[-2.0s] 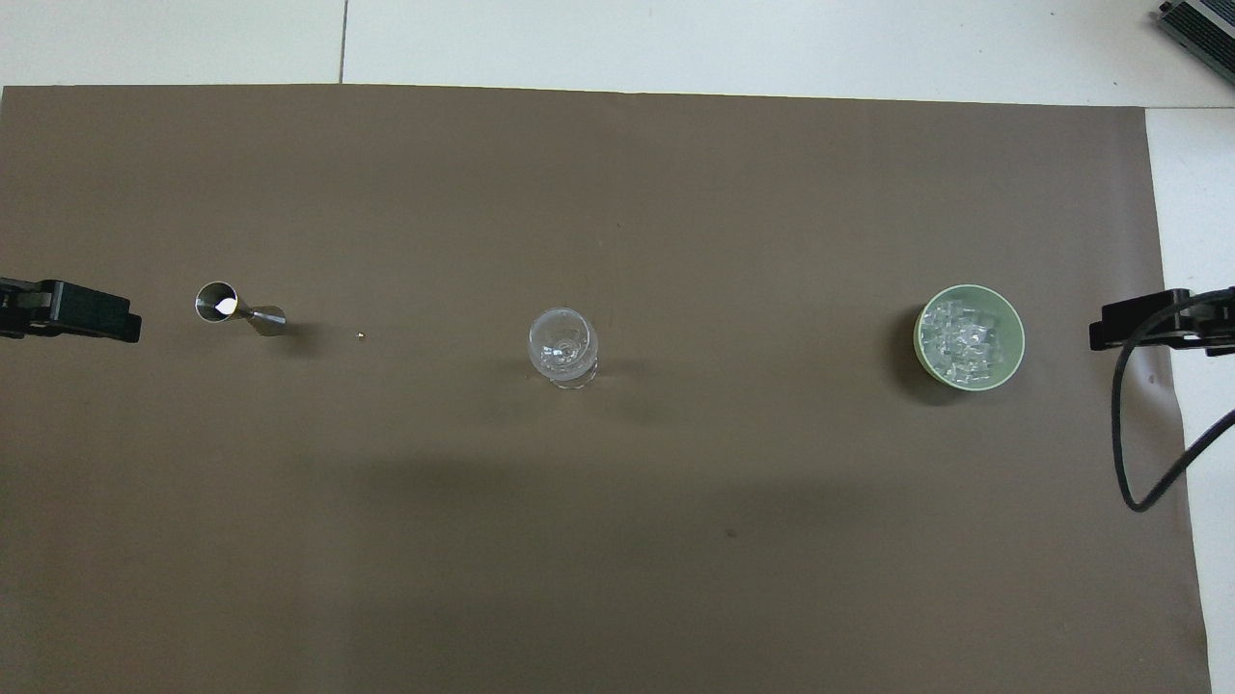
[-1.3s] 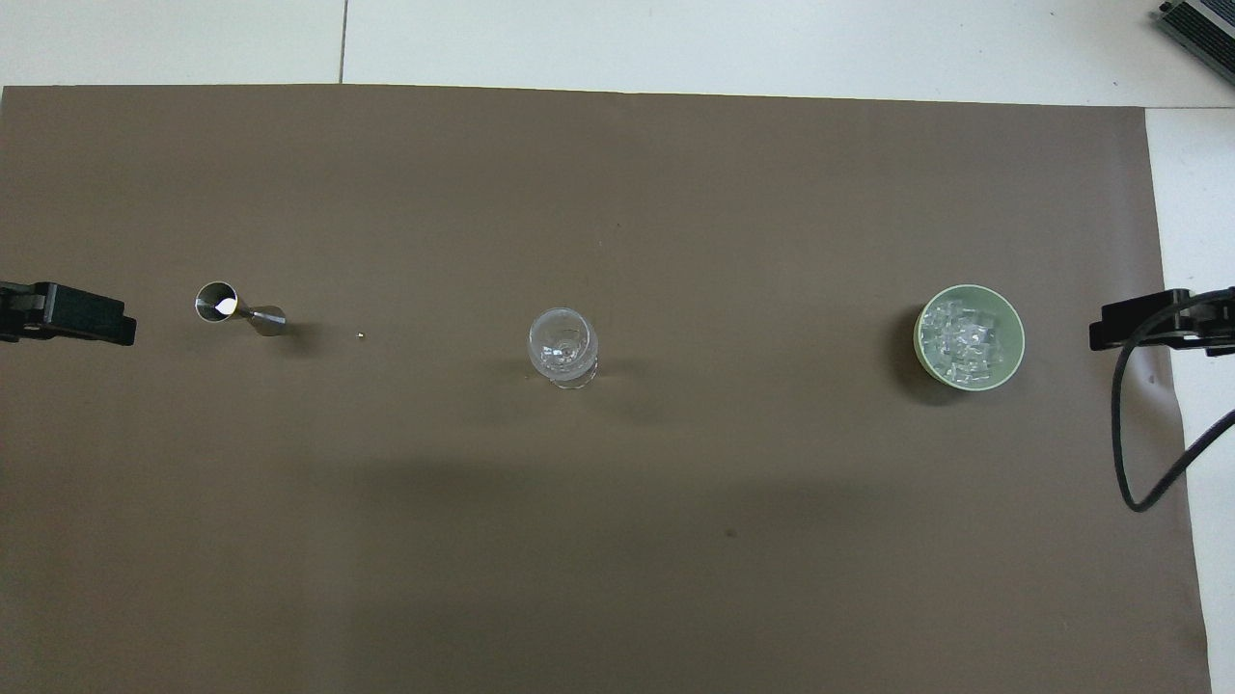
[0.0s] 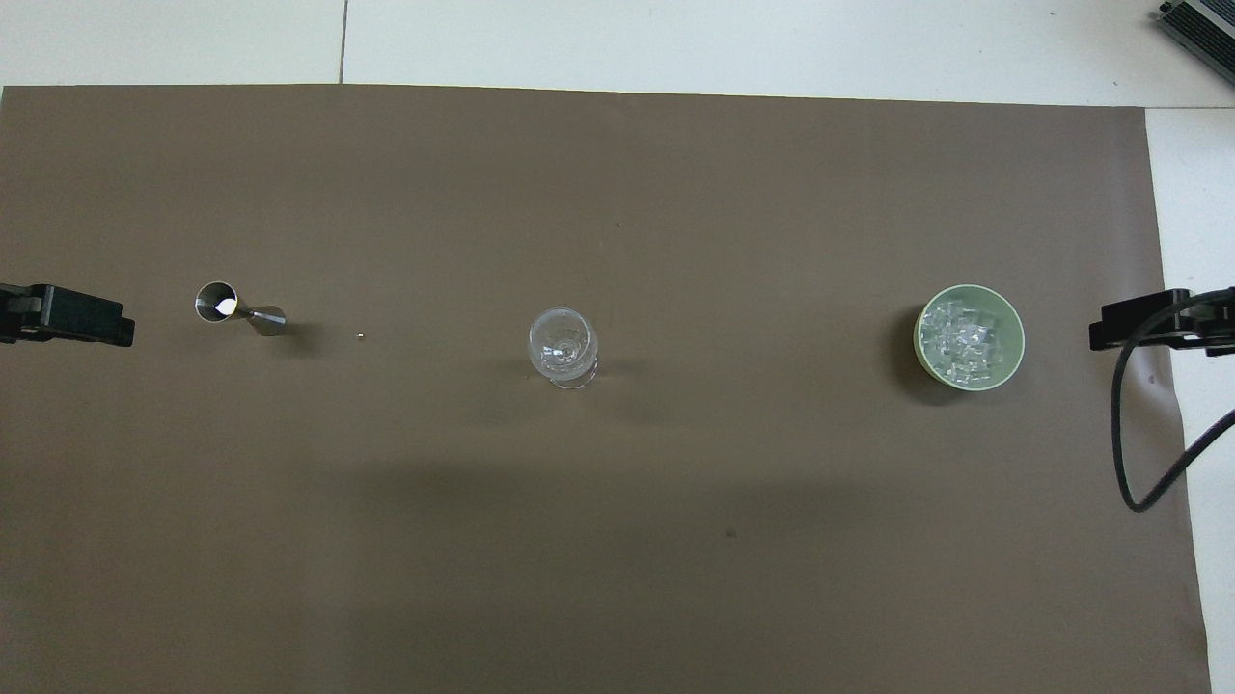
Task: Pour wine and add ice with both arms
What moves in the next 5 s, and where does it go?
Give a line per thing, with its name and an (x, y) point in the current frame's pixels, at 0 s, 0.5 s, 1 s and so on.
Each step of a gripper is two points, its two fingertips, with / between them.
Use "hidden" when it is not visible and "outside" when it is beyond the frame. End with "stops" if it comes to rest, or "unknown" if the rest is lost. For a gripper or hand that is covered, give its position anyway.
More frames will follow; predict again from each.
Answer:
robot's left gripper: (120, 332)/(12, 329) (131, 326)/(25, 324) (152, 256)/(53, 255) (161, 220)/(72, 241) (152, 187)/(91, 246) (122, 173)/(98, 251) (132, 184)/(133, 263) (98, 198)/(108, 278) (131, 235)/(148, 305) (189, 255)/(201, 323) (211, 289)/(221, 356)

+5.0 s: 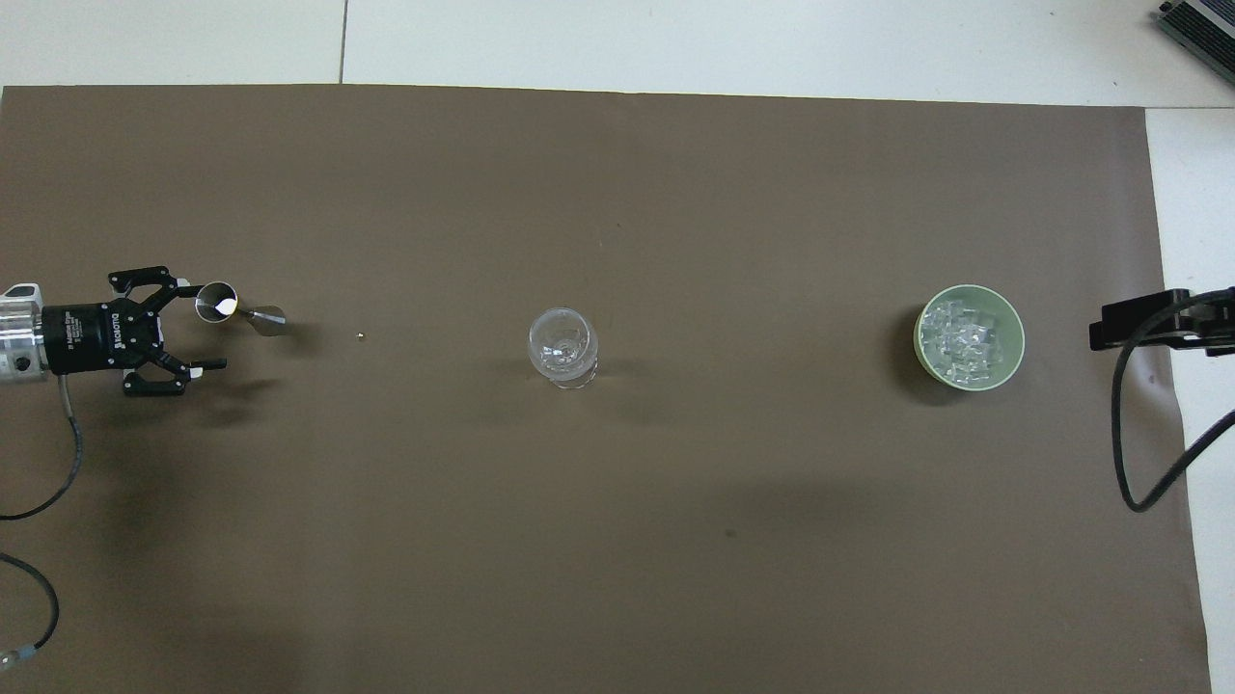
robot's left gripper: (212, 291)/(222, 357) (240, 311)/(256, 375) (235, 302)/(256, 365) (239, 300)/(261, 362) (245, 299)/(269, 359) (255, 306)/(271, 347) (253, 306)/(268, 344) (250, 304)/(264, 335) (248, 301)/(262, 329) (251, 303)/(260, 323) (251, 305)/(258, 319)

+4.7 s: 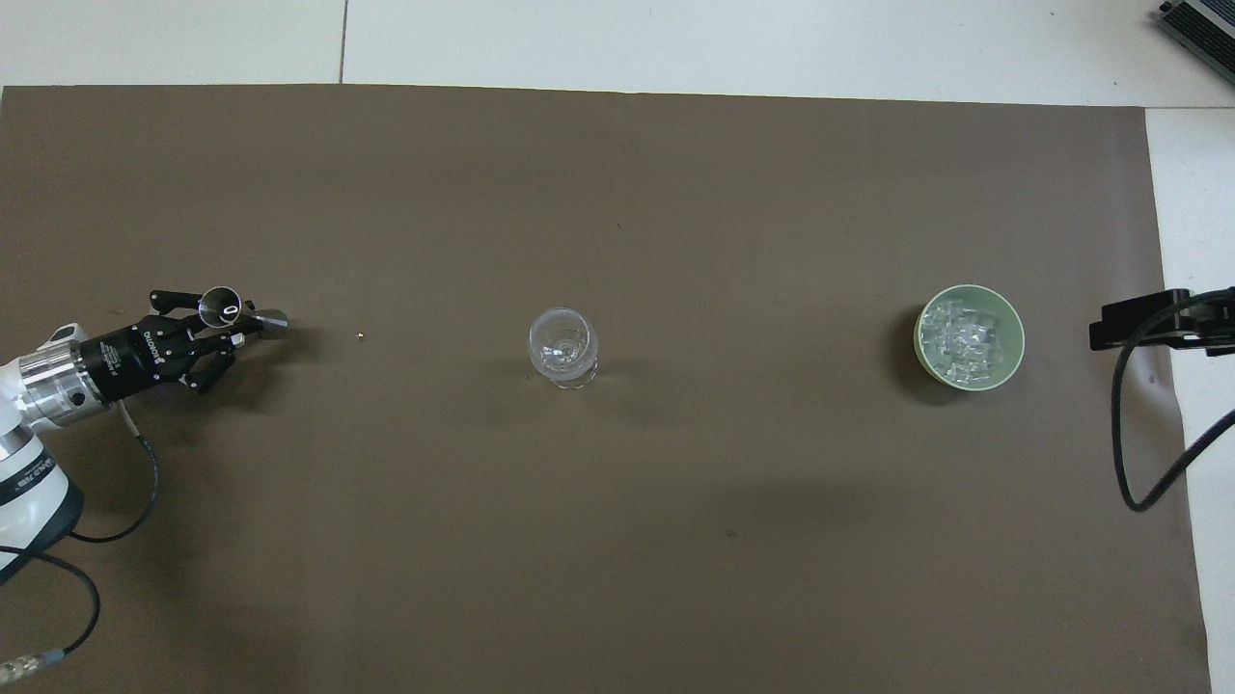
steel jigger: (243, 312) (238, 311) (222, 295) (208, 239) (320, 215) (412, 210) (459, 255) (490, 277) (508, 292) (501, 299) (493, 300)
robot's left gripper: (251, 304)/(260, 322) (249, 304)/(256, 317) (219, 272)/(226, 286) (206, 228)/(214, 244) (327, 208)/(337, 225) (420, 204)/(431, 222) (448, 239)/(457, 259) (495, 268)/(503, 287) (500, 278)/(505, 296) (497, 279)/(500, 295) (485, 276)/(486, 291)

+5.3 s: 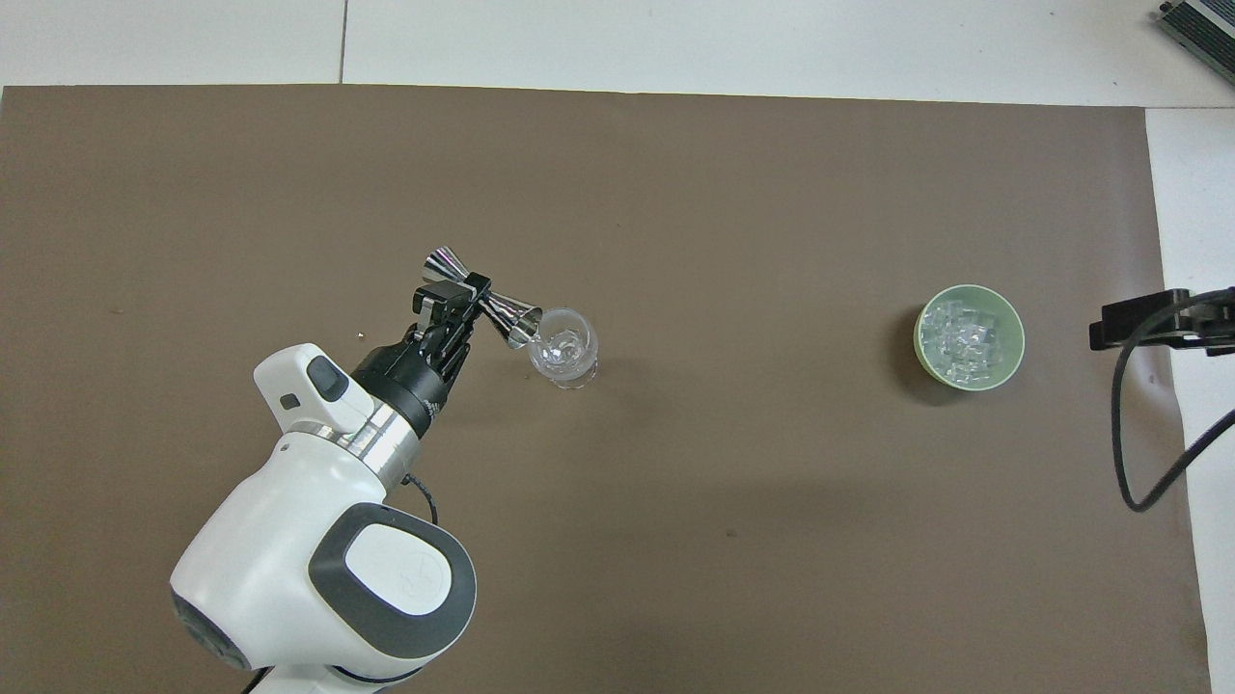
steel jigger: (484, 299) (488, 291) (501, 277) (504, 274) (488, 263) (408, 247) (303, 242) (261, 259) (238, 286) (247, 294) (253, 303)
robot's left gripper: (479, 274)/(478, 288) (484, 268)/(481, 281) (502, 257)/(494, 268) (505, 247)/(497, 258) (492, 239)/(489, 254) (407, 219)/(414, 237) (298, 228)/(308, 245) (243, 259)/(254, 272) (249, 281)/(259, 291) (260, 292)/(271, 302) (246, 287)/(270, 309)
robot's right gripper: (1209, 342)/(1099, 337) (1209, 342)/(1099, 337) (1209, 342)/(1099, 337) (1209, 342)/(1099, 337) (1209, 342)/(1099, 337) (1209, 342)/(1099, 336) (1183, 337)/(1078, 331) (1106, 318)/(1015, 326) (1038, 286)/(962, 305) (997, 312)/(931, 333) (992, 323)/(930, 344)

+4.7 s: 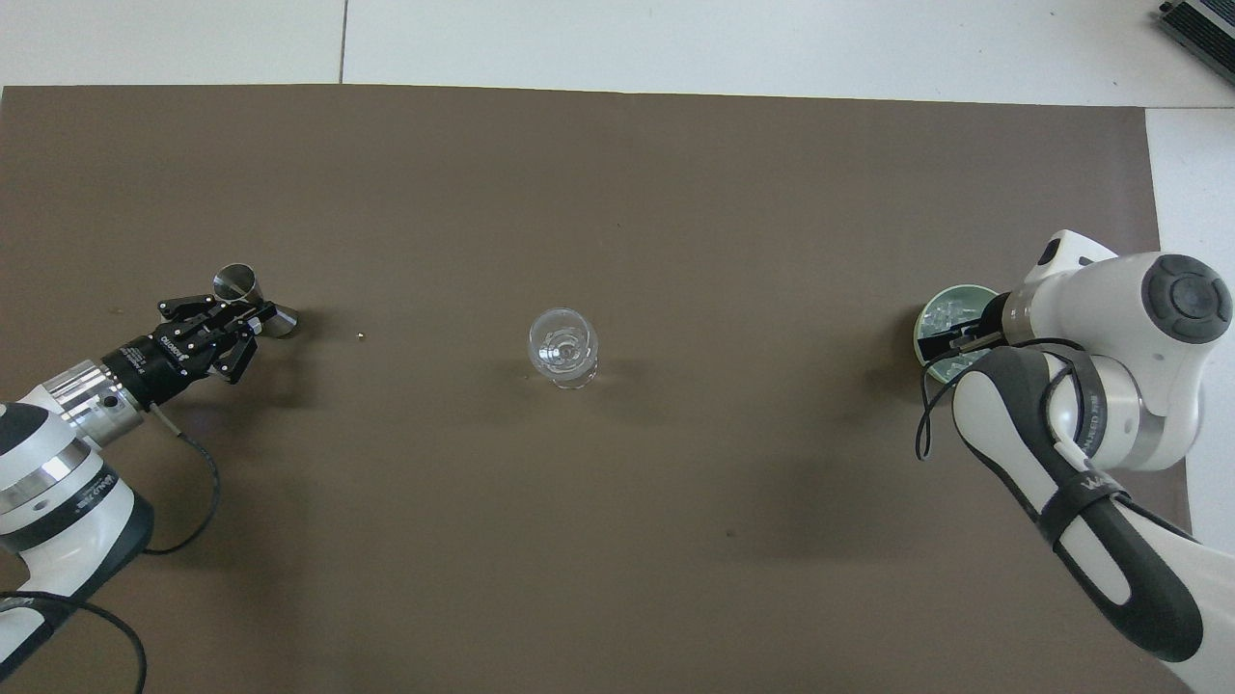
clear ice cube: hidden hidden hidden hidden hidden (980, 330) (934, 303) (833, 277) (649, 283) (598, 291) (558, 314)
robot's left gripper: (260, 293)/(271, 303) (225, 283)/(263, 318) (218, 288)/(262, 338) (158, 283)/(188, 352) (103, 259)/(87, 329) (77, 201)/(14, 253) (70, 192)/outside (76, 280)/outside (132, 303)/(24, 298) (123, 317)/(15, 315) (122, 322)/(15, 318)
robot's right gripper: (992, 322)/(928, 343) (991, 326)/(939, 343) (985, 332)/(945, 344) (980, 334)/(950, 343) (975, 334)/(959, 339) (999, 311)/(982, 315) (946, 272)/(926, 273) (790, 266)/(770, 262) (645, 274)/(627, 265) (572, 297)/(554, 288) (563, 314)/(545, 307)

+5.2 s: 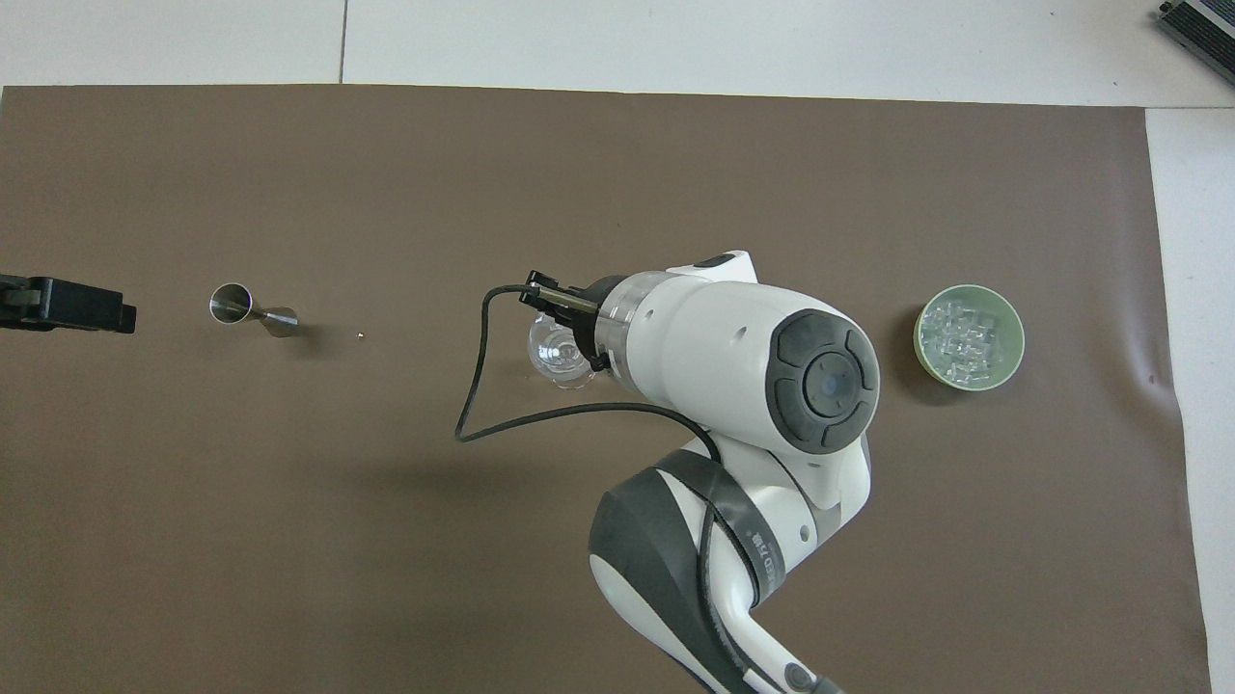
clear ice cube: (548, 324) (548, 335) (549, 338) (553, 343) (559, 347) stops
robot's right gripper: (563, 315)/(545, 308) (566, 323)/(548, 315) (579, 329)/(537, 313) (581, 330)/(530, 309) (668, 271)/(592, 238) (854, 236)/(772, 211) (1020, 257)/(925, 238) (1139, 290)/(1038, 269) (1223, 320)/(1116, 300) (1224, 331)/(1117, 315) (1229, 331)/(1118, 320)

